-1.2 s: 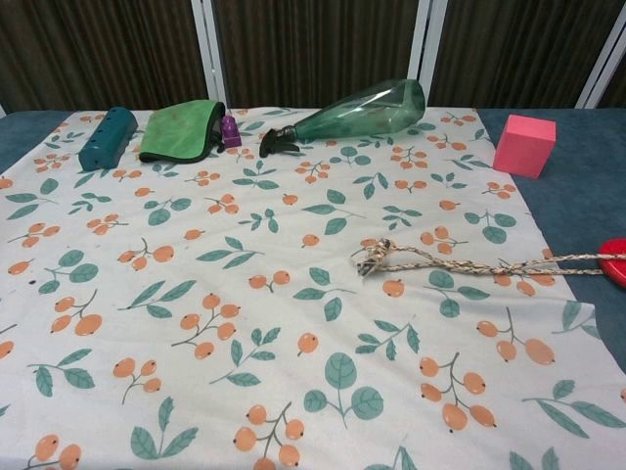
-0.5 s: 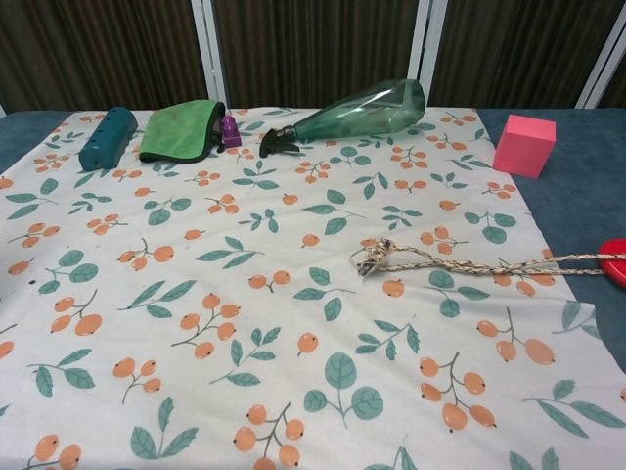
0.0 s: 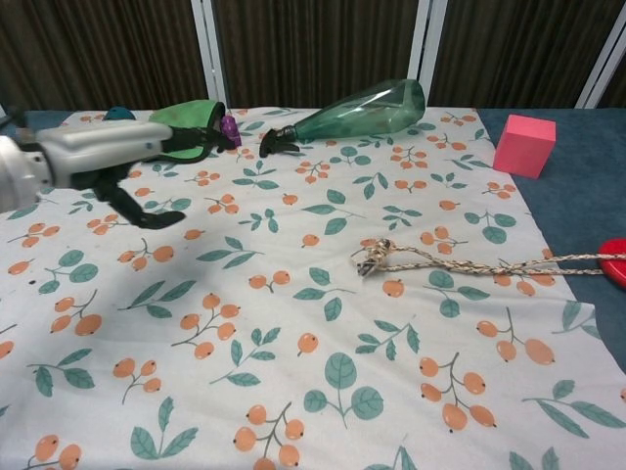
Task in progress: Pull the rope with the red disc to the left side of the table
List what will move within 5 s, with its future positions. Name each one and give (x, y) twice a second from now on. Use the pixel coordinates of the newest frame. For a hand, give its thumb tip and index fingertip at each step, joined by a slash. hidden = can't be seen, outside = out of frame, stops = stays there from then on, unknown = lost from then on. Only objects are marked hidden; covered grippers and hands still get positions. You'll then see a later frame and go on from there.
braided beige rope: (484, 266) (484, 266) (484, 266) (484, 266) (487, 266) (493, 258) (319, 233) (100, 205) (22, 226) (3, 235) (15, 234)
red disc: (622, 263) (622, 263) (622, 263) (622, 263) (622, 263) (622, 263) (439, 255) (210, 244) (58, 241) (11, 241) (11, 241)
five-fingered robot hand: (184, 215)/(235, 146) (289, 253)/(323, 196) (355, 268)/(379, 217) (379, 269)/(388, 243) (386, 272)/(394, 259) (382, 257)/(390, 245) outside outside outside outside outside

